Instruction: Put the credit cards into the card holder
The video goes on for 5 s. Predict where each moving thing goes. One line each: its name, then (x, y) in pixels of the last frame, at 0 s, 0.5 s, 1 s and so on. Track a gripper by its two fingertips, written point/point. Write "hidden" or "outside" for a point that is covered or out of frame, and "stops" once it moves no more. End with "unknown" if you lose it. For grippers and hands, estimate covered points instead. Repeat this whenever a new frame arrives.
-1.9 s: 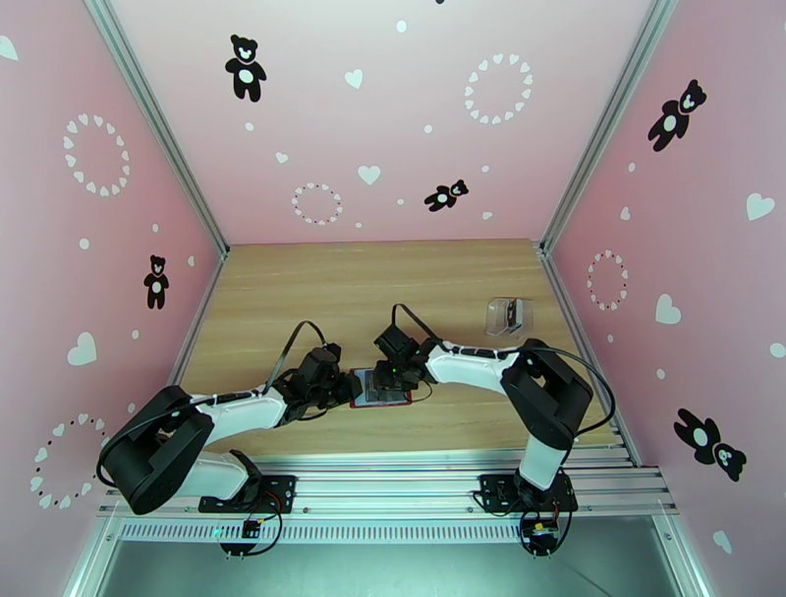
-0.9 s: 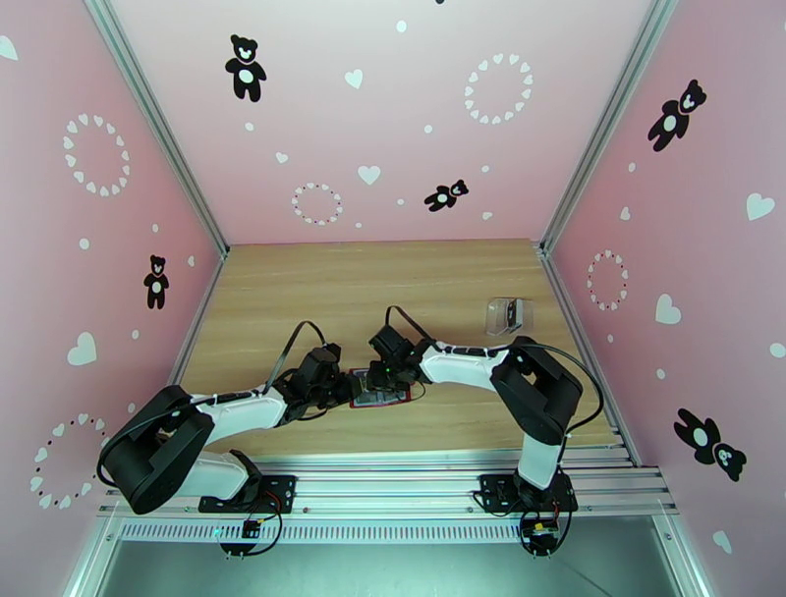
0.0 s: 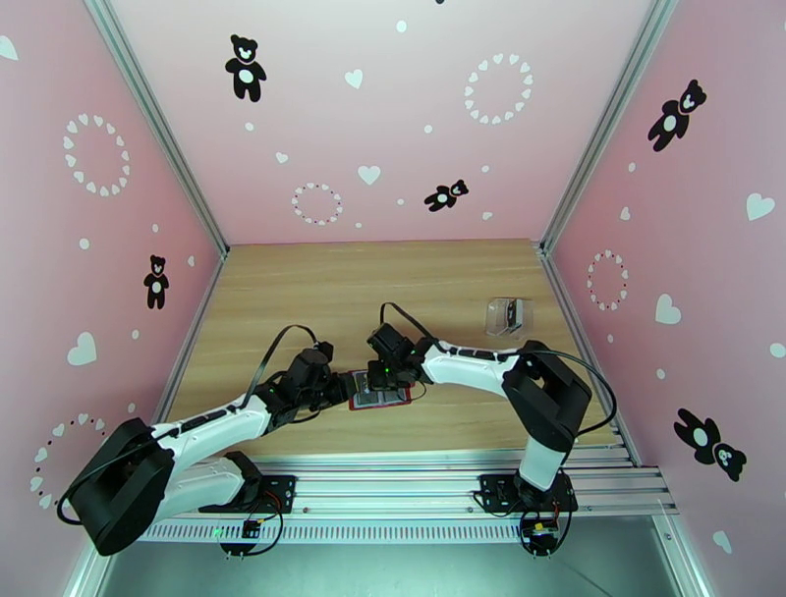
black credit card: (366, 389) (366, 389) (366, 389) (366, 389) (366, 388) (366, 388) (366, 387) (370, 385) (379, 383) (389, 382) (395, 383)
left gripper: (354, 393)/(355, 382) (354, 394)/(355, 383) (355, 394)/(356, 383) (357, 393)/(358, 383) (359, 392)/(361, 382) (361, 392)/(362, 383) (364, 389)/(364, 384) (367, 387)/(367, 383) (375, 383)/(375, 379) (389, 381)/(389, 377) (395, 383)/(395, 380)
right gripper: (371, 386)/(371, 381) (372, 388)/(372, 383) (372, 388)/(372, 383) (373, 388)/(373, 383) (373, 388)/(373, 383) (373, 388)/(373, 383) (373, 388)/(373, 383) (376, 389)/(376, 384) (385, 385)/(385, 380) (405, 383)/(405, 378) (412, 383)/(412, 378)

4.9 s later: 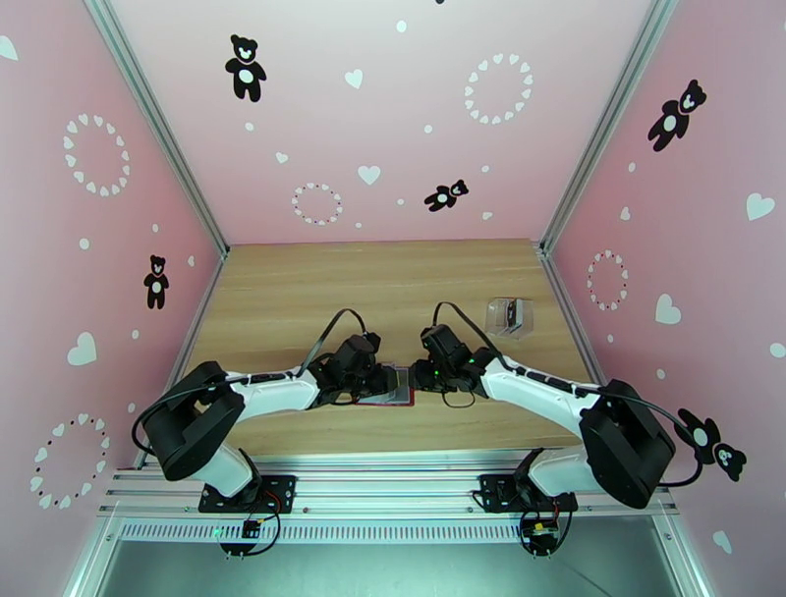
left gripper: (395, 383)/(395, 380) (395, 384)/(395, 380) (387, 384)/(389, 375) (372, 384)/(374, 375) (359, 385)/(361, 377) stops
right gripper: (411, 383)/(411, 378) (412, 381)/(412, 376) (405, 382)/(405, 377) (395, 383)/(395, 378) (424, 338)/(424, 331) (481, 315)/(488, 314) (499, 313)/(510, 315) (501, 315)/(514, 316) (504, 317)/(518, 318) stops

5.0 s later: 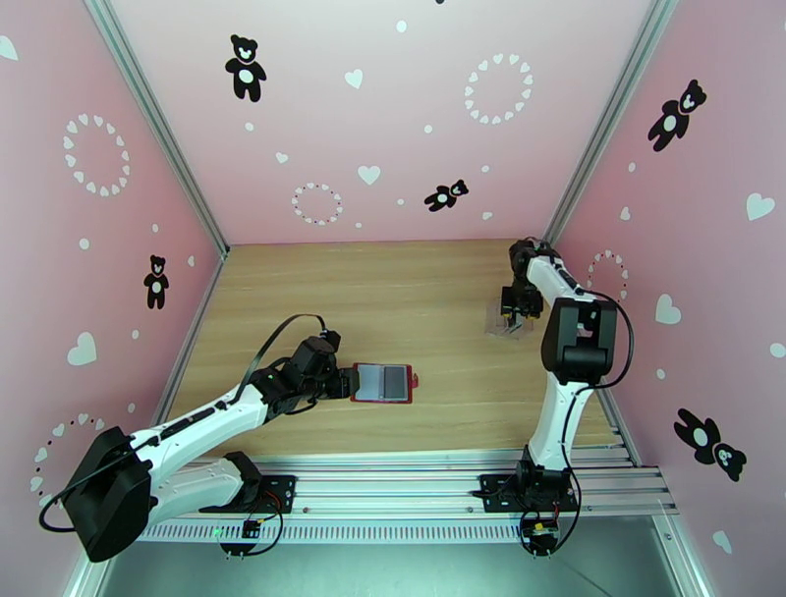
black credit card: (511, 314) (514, 316) (521, 317) (525, 315) (490, 312) (437, 320) (410, 333) (395, 338) (394, 340) (391, 344) (389, 348)
left gripper: (356, 387)/(357, 378) (356, 387)/(357, 378) (356, 387)/(357, 378) (356, 387)/(357, 378) (361, 379)/(362, 370) (366, 367)/(367, 358) (380, 359)/(383, 352) (389, 356)/(392, 350) (390, 357)/(391, 354) (387, 363)/(388, 358) (383, 369)/(385, 363)
right gripper: (506, 316)/(522, 317) (510, 317)/(523, 318) (518, 314)/(526, 315) (523, 312)/(528, 313) (490, 314)/(492, 311) (440, 329)/(440, 324) (413, 344)/(413, 341) (399, 349)/(399, 345) (394, 352)/(394, 348) stops

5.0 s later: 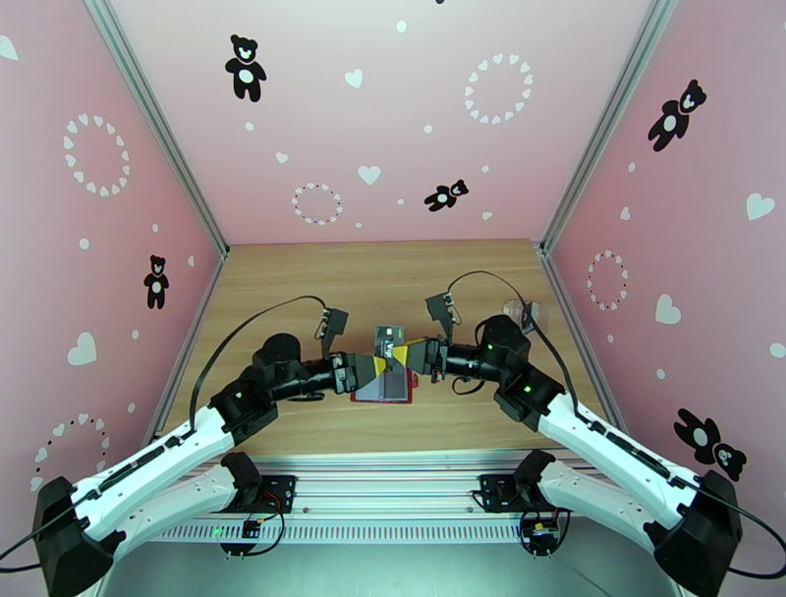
black credit card: (389, 348) (390, 359) (391, 369) (392, 380) (392, 380) (391, 380) (390, 380) (390, 380) (391, 381) (388, 382) (383, 382)
left gripper: (383, 369)/(386, 362) (376, 373)/(377, 368) (368, 378)/(369, 373) (361, 382)/(361, 378) stops
right gripper: (392, 354)/(392, 350) (392, 362)/(392, 358) (393, 370)/(392, 365) (393, 377)/(392, 372) (393, 377)/(392, 372) (392, 377)/(391, 372) (391, 378)/(390, 373) (392, 381)/(390, 373) (392, 383)/(389, 374) (388, 382)/(386, 375) (382, 381)/(380, 375)

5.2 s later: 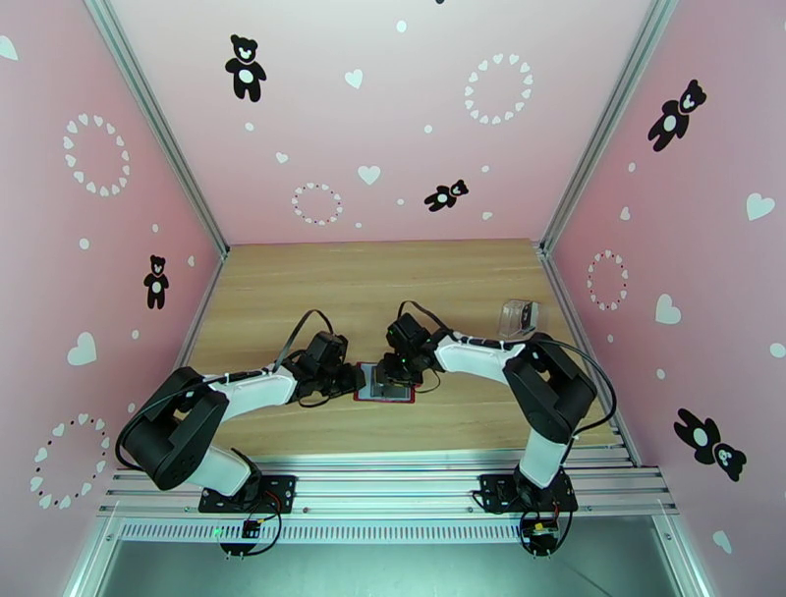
left gripper: (364, 382)/(364, 378) (363, 382)/(363, 378) (360, 383)/(360, 380) (354, 381)/(354, 376) (346, 380)/(346, 373) (350, 381)/(350, 374) (353, 383)/(354, 375) (357, 384)/(358, 376) (362, 384)/(364, 377) stops

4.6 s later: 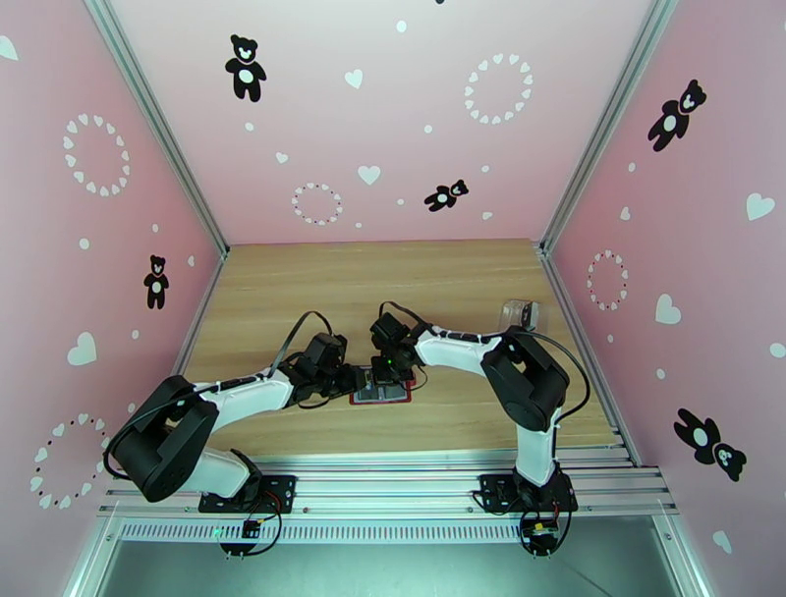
black credit card: (367, 383) (368, 382) (369, 382) (370, 381) (383, 380) (392, 381) stops
left gripper: (364, 382)/(364, 378) (365, 382)/(365, 378) (367, 381)/(367, 378) (368, 381)/(368, 377) (388, 377)/(388, 372) (392, 374)/(394, 367) (370, 378)/(372, 368) (355, 386)/(357, 376) stops
right gripper: (376, 382)/(376, 377) (376, 382)/(376, 377) (376, 382)/(376, 377) (376, 382)/(376, 377) (403, 373)/(403, 368) (438, 358)/(438, 352) (486, 333)/(490, 329) (517, 314)/(530, 317) (519, 314)/(536, 317) (523, 318)/(539, 320) (528, 317)/(540, 319)

